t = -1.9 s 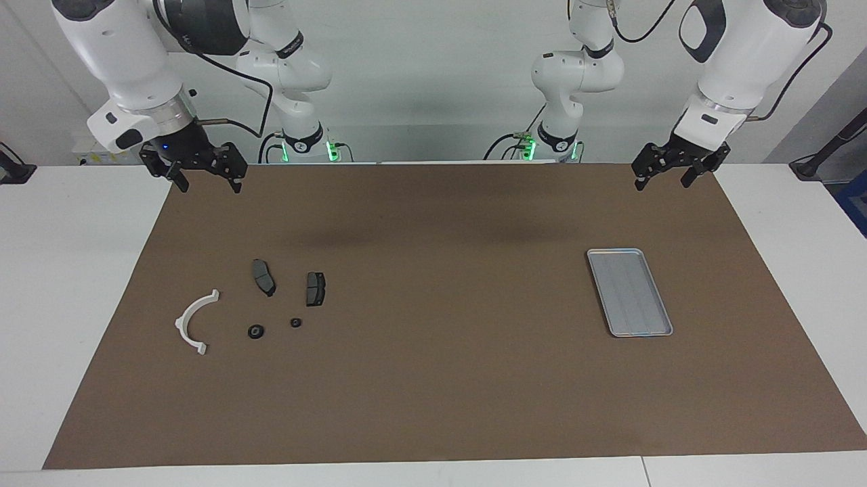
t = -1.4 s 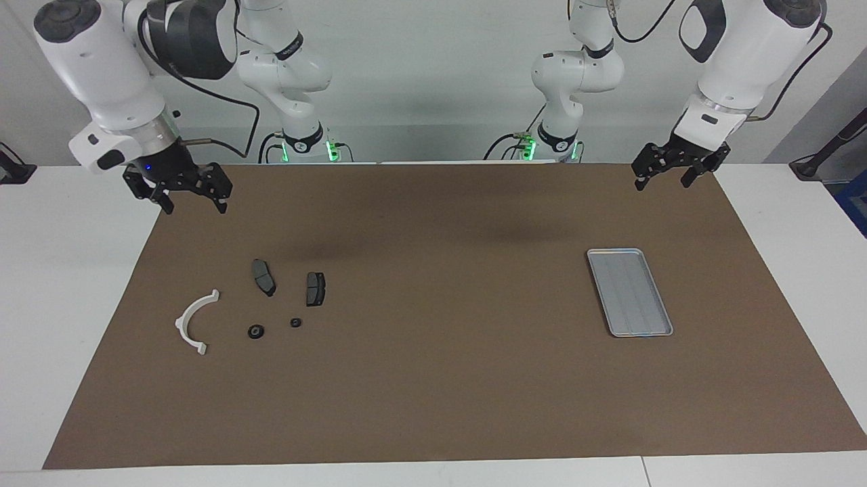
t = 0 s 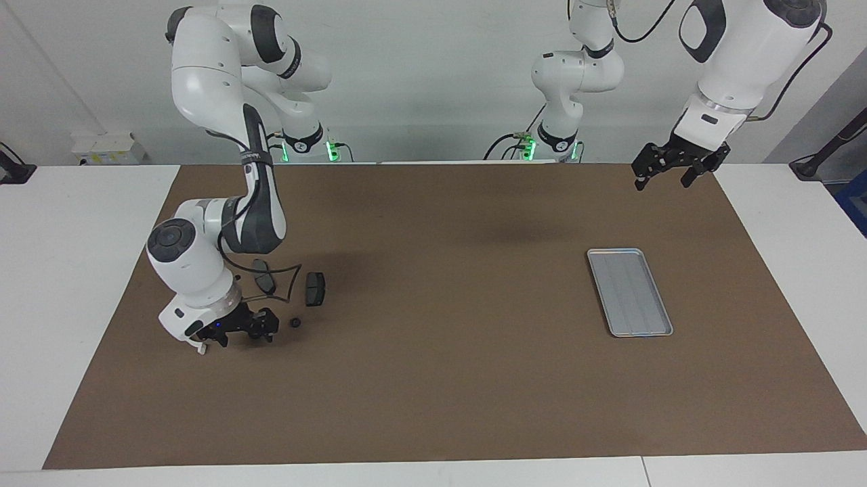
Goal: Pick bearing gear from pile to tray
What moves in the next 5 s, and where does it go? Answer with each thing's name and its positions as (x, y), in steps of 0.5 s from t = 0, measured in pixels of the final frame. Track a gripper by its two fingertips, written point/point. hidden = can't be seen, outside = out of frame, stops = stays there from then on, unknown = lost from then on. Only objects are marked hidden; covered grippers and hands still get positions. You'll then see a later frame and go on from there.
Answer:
larger black bearing gear: (256, 331) (256, 331) (256, 331) (253, 330) (317, 297) (420, 254) (452, 256) (450, 271) (447, 284) stops
robot's right gripper: (227, 343)/(269, 339) (232, 339)/(273, 333) (237, 335)/(273, 329) (247, 333)/(262, 331) (287, 303)/(304, 303) (424, 248)/(439, 248) (448, 269)/(462, 268) (446, 282)/(459, 281) (441, 286)/(454, 285) (426, 286)/(461, 284) (343, 299)/(385, 295)

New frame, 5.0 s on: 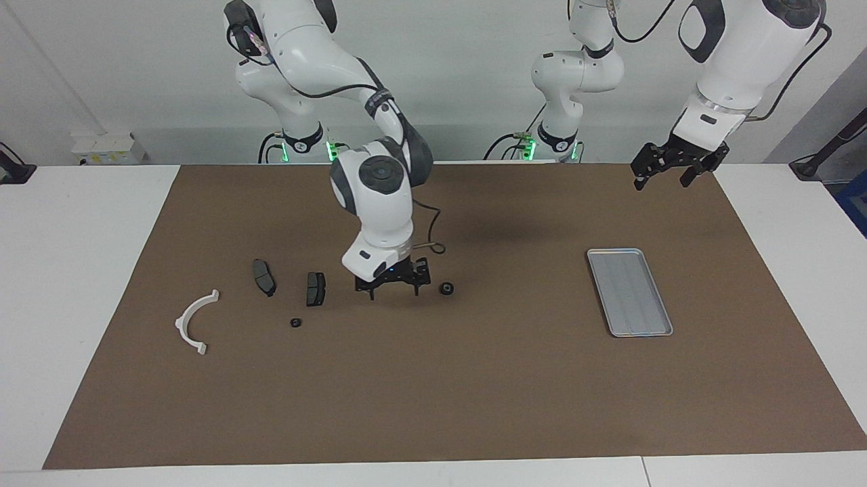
robot's left gripper: (638, 187)/(681, 184) (588, 201)/(626, 192) (500, 245)/(534, 231) (447, 287)/(478, 268) (444, 294)/(474, 277) (436, 290)/(464, 276) (433, 289)/(458, 276) (435, 290)/(456, 279) (437, 292)/(455, 281) (441, 291)/(452, 285) (454, 290)/(464, 283)
robot's right gripper: (347, 299)/(389, 294) (274, 307)/(319, 299) (258, 315)/(302, 304) (266, 318)/(308, 307) (266, 320)/(307, 309) (268, 323)/(307, 311) (271, 326)/(310, 315) (274, 326)/(312, 315) (285, 326)/(308, 319) (287, 321)/(297, 319) (277, 318)/(288, 315)

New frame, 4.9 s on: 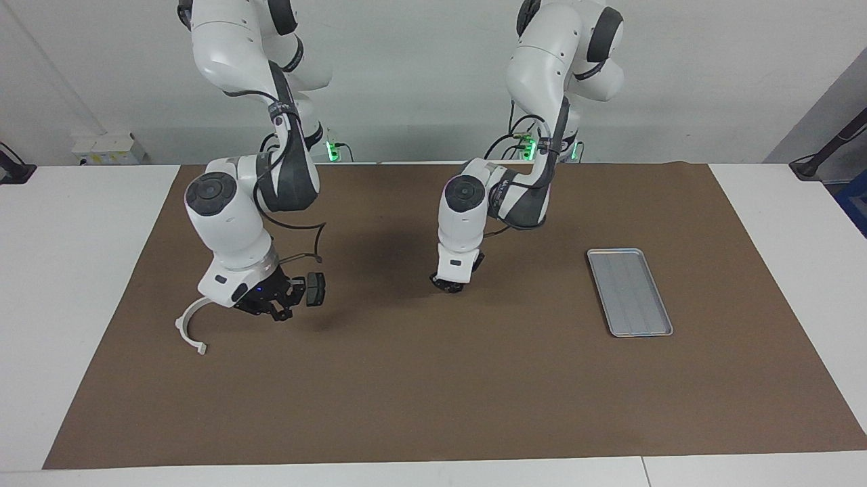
larger black bearing gear: (448, 287) (518, 270) (590, 242) (605, 248) (617, 254) (612, 261) stops
smaller black bearing gear: (283, 315) (308, 299) (408, 259) (432, 270) (453, 281) (448, 290) stops
robot's left gripper: (448, 289)/(459, 283) (515, 278)/(526, 271) (586, 245)/(599, 242) (612, 256)/(625, 255) (611, 258)/(623, 257) (607, 264)/(619, 263) (606, 269)/(618, 268) (603, 269)/(614, 268) (601, 270)/(617, 268) (577, 277)/(604, 270) (478, 292)/(503, 277)
robot's right gripper: (278, 317)/(289, 315) (300, 307)/(311, 305) (406, 257)/(417, 256) (444, 268)/(454, 268) (447, 284)/(457, 284) (442, 292)/(451, 291) (436, 293)/(454, 291) (397, 297)/(437, 296) (278, 305)/(325, 296) (197, 226)/(249, 221) (199, 203)/(248, 200)

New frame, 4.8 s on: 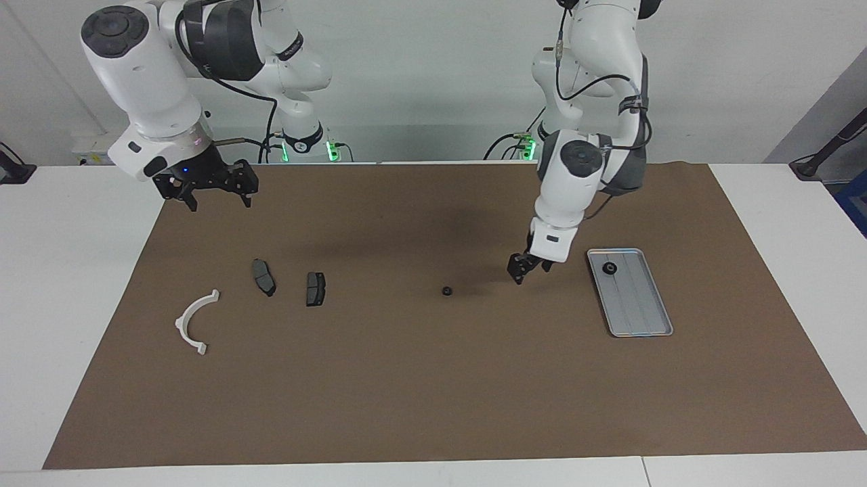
smaller black bearing gear: (447, 291) (447, 291) hidden hidden hidden hidden hidden (566, 276) (607, 283) (619, 285) (621, 288)
robot's left gripper: (509, 284)/(534, 271) (437, 301)/(461, 286) (434, 308)/(458, 292) (435, 306)/(457, 291) (435, 304)/(455, 290) (438, 299)/(448, 293) (461, 297)/(468, 292) (562, 281)/(570, 277) (606, 289)/(614, 286) (617, 293)/(626, 291) (616, 295)/(624, 293)
robot's right gripper: (197, 206)/(247, 203) (200, 198)/(249, 194) (198, 194)/(247, 190) (191, 194)/(241, 190) (192, 194)/(242, 190) (191, 194)/(241, 190) (186, 199)/(235, 196) (186, 199)/(235, 196) (181, 198)/(231, 196) stops

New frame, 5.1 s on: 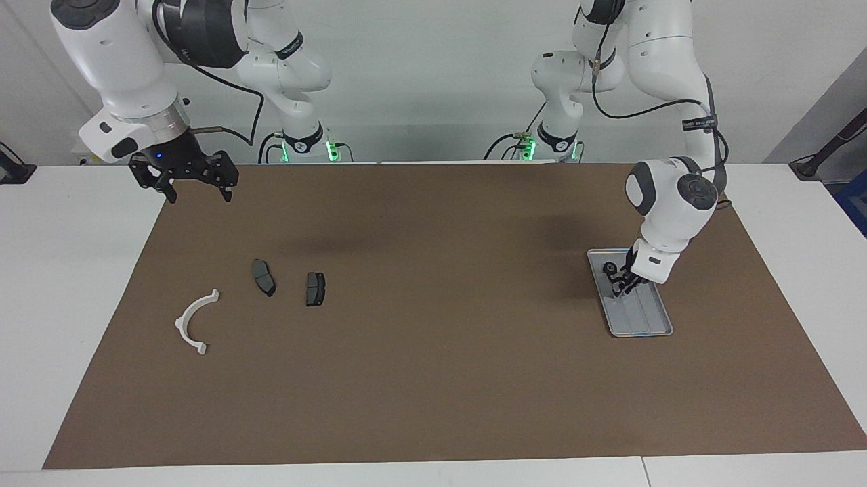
robot's left gripper: (616, 295)/(624, 292) (622, 294)/(630, 292) (620, 294)/(630, 292) (621, 293)/(638, 289) (593, 293)/(609, 286) (548, 287)/(568, 277) (578, 258)/(612, 240) (656, 182)/(695, 171) (661, 177)/(705, 171) (658, 189)/(702, 183) (656, 200)/(699, 195)

